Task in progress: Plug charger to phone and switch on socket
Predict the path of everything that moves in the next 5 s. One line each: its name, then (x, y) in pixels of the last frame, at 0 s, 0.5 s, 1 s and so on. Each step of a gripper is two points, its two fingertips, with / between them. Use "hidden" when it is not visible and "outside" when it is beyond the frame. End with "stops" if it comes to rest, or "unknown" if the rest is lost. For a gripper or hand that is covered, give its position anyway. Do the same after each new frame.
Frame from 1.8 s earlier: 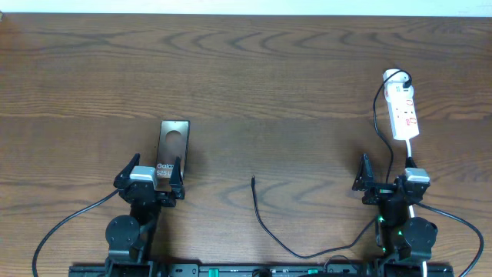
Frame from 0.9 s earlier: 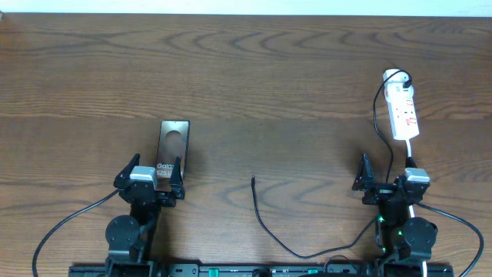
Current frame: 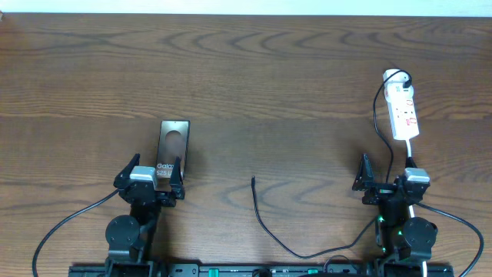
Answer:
robot's left gripper: (140, 155)/(178, 159) (141, 155)/(178, 159) (140, 155)/(178, 159) (140, 155)/(178, 159) (140, 155)/(178, 159) (141, 155)/(178, 159) (134, 138)/(174, 143) (139, 115)/(178, 119) (151, 119)/(186, 121) (151, 121)/(188, 124) (153, 130)/(189, 132)

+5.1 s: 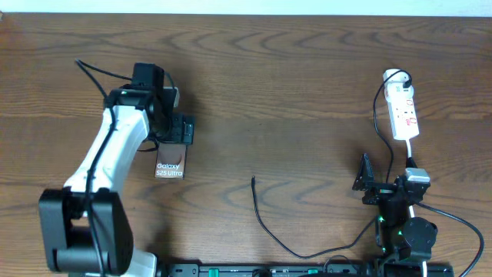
robot's left gripper: (155, 134)/(190, 136) (156, 142)/(190, 144) (153, 140)/(187, 142) (155, 148)/(188, 150) (158, 149)/(191, 151) stops

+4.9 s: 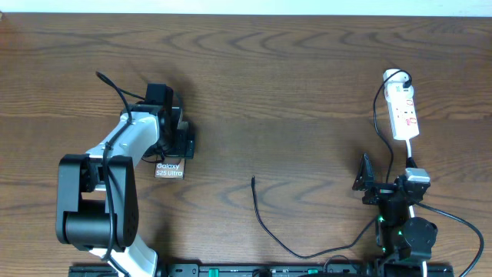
Galaxy smartphone: (173, 149) (173, 149) (173, 149) (173, 149) (173, 142) (178, 134) (199, 121) (220, 108) (234, 96) stops
robot's left gripper: (158, 151)/(189, 153) (159, 151)/(188, 152) (160, 151)/(186, 152) (160, 151)/(186, 152) (160, 152)/(186, 154) (167, 135)/(194, 135) (211, 135)/(228, 123) (228, 121)/(234, 96) (234, 109)/(235, 78) stops

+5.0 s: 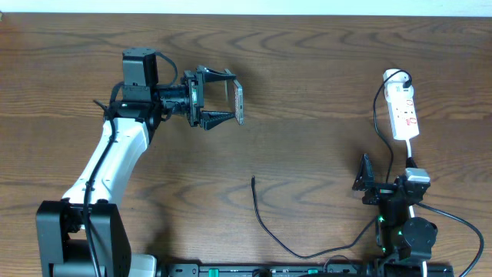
Galaxy smartphone: (234, 97) (234, 97) (234, 97) (234, 97) (233, 96) (227, 103) (221, 110) (219, 110) (224, 113) (246, 117) (254, 117)
robot's left gripper: (235, 110)/(235, 78) (235, 110)/(235, 78) (235, 110)/(235, 78) (235, 110)/(235, 78) (235, 110)/(235, 78) (224, 120)/(229, 92) (218, 122)/(225, 95) (215, 121)/(222, 94) (221, 124)/(229, 97) (241, 127)/(249, 99) (257, 128)/(263, 98)
robot's right gripper: (365, 156)/(406, 159) (365, 156)/(406, 159) (365, 156)/(406, 159) (365, 156)/(406, 159) (365, 156)/(406, 159) (365, 156)/(406, 159) (356, 156)/(395, 151) (315, 121)/(327, 102) (254, 115)/(273, 113) (245, 117)/(267, 115) (253, 116)/(270, 117)

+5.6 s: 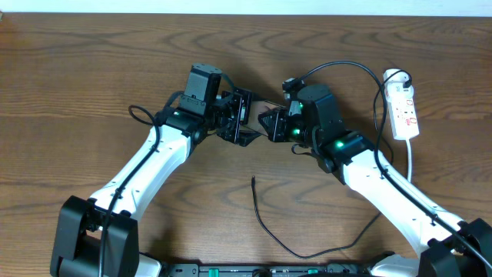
Galaxy smartphone: (263, 118) (269, 111) (281, 105) (262, 97) (243, 94) (240, 94) (238, 92) (231, 90) (168, 92) (146, 96) (146, 96)
robot's left gripper: (260, 130)/(265, 100) (259, 132)/(266, 96) (255, 126)/(263, 90) (227, 97)/(234, 66) (229, 89)/(236, 60) (231, 81)/(234, 67) (231, 75)/(232, 73) (226, 75)/(226, 73) (154, 68)/(154, 67) (141, 72)/(141, 71) (141, 72)/(141, 71)
robot's right gripper: (260, 118)/(263, 118) (262, 118)/(262, 118) (294, 100)/(294, 100) (262, 98)/(262, 98) (239, 96)/(239, 96) (239, 92)/(239, 93) (238, 91)/(238, 92) (243, 63)/(247, 93) (256, 93)/(274, 105) (245, 173)/(280, 175) (247, 184)/(273, 187)

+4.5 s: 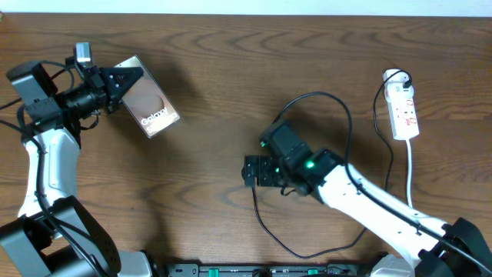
Galaxy smartphone: (146, 96) (146, 96) (146, 96) (146, 96) (146, 96) (146, 96) (151, 96) (156, 94) (163, 93) (164, 88) (165, 83)
black charger cable: (371, 223) (371, 223) (371, 223) (364, 220) (357, 216) (351, 213) (339, 207) (329, 201) (320, 197) (318, 194) (317, 192)
robot's left gripper: (141, 72)/(141, 71) (141, 72)/(141, 71) (141, 72)/(141, 71) (141, 72)/(141, 71) (141, 72)/(141, 71) (141, 72)/(141, 71) (151, 72)/(151, 71) (149, 68)/(149, 68) (165, 69)/(165, 69) (161, 57)/(161, 56) (161, 55)/(161, 55)
robot's right gripper: (245, 173)/(280, 175) (247, 184)/(273, 187) (248, 182)/(263, 183) (248, 184)/(260, 185) (249, 184)/(249, 184) (223, 149)/(223, 149) (208, 146)/(208, 146) (197, 143)/(197, 143) (188, 145)/(188, 145) (187, 139)/(187, 139) (189, 136)/(189, 136)

